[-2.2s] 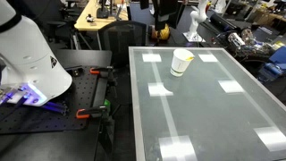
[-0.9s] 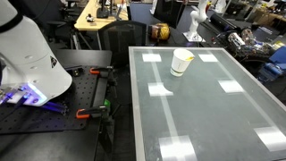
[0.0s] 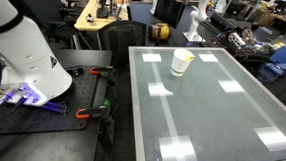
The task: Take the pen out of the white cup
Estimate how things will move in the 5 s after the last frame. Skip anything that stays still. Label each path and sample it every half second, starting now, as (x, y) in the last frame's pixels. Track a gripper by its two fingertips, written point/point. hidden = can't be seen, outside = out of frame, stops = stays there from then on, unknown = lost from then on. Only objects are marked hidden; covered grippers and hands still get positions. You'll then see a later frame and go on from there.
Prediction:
gripper: (169, 5)/outside (169, 14)/(173, 4) (171, 28)/(178, 19) (172, 40)/(179, 32) (173, 41)/(180, 33) (176, 43)/(182, 35) (179, 46)/(184, 38) (181, 48)/(185, 42) (182, 52)/(185, 47) (182, 54)/(185, 50) (183, 56)/(186, 52)

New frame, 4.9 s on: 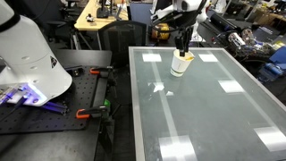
yellow pen: (184, 62) (184, 62) (184, 62) (184, 62) (184, 62) (184, 60) (184, 57) (186, 51) (189, 42) (195, 29) (200, 19)
gripper: (183, 55)/(186, 51) (185, 58)/(188, 54) (186, 59)/(189, 55) (187, 60)/(188, 56) (185, 61)/(187, 57) (186, 62)/(186, 60) (186, 59)/(186, 58) (187, 52)/(187, 51) (190, 42)/(191, 41) (197, 27)/(197, 26) (202, 18)/(203, 17)

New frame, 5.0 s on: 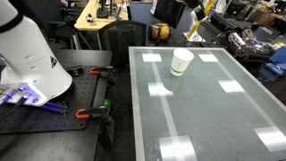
yellow pen: (200, 19) (202, 28) (197, 41) (191, 43) (186, 47) (184, 55) (185, 66) (186, 78) (184, 89) (180, 97) (179, 99)
gripper: (202, 18)/(203, 17) (206, 26)/(206, 25) (200, 43)/(199, 41) (194, 45)/(193, 43) (190, 47)/(189, 44) (189, 56)/(187, 54) (191, 67)/(189, 65) (191, 81)/(189, 78) (186, 88)/(185, 84) (191, 91)/(186, 78) (205, 78)/(196, 62)

